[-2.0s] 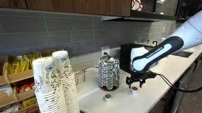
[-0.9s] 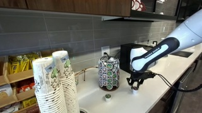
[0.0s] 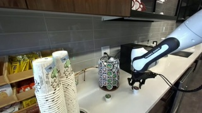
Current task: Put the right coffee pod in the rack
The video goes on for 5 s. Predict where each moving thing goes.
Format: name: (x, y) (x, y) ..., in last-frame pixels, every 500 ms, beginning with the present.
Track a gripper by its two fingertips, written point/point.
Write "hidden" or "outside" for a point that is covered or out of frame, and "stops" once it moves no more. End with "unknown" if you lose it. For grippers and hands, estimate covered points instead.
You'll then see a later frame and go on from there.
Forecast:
white coffee pod with dark red lid: (136, 90) (137, 89) (133, 84) (128, 79) (124, 73) (123, 72) (121, 68) (120, 66) (119, 64) stops
gripper: (140, 88)/(133, 89) (140, 87)/(134, 88) (138, 82)/(132, 82) (132, 78)/(127, 77) (127, 72)/(122, 70) (126, 72)/(122, 70) (124, 69)/(120, 66) (123, 66)/(120, 62) stops

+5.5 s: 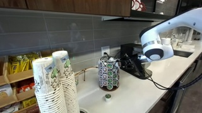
gripper: (120, 66)/(117, 62) (119, 66)/(117, 62) (119, 66)/(117, 62) (119, 66)/(117, 62) (119, 66)/(117, 62) (120, 67)/(117, 62) (120, 67)/(117, 61) (120, 67)/(117, 61) (120, 68)/(117, 61) (122, 68)/(118, 60) (127, 67)/(122, 59)

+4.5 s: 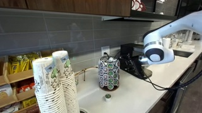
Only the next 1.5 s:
gripper: (122, 68)/(118, 60) (127, 66)/(122, 59) (135, 65)/(128, 60) (137, 63)/(132, 62)

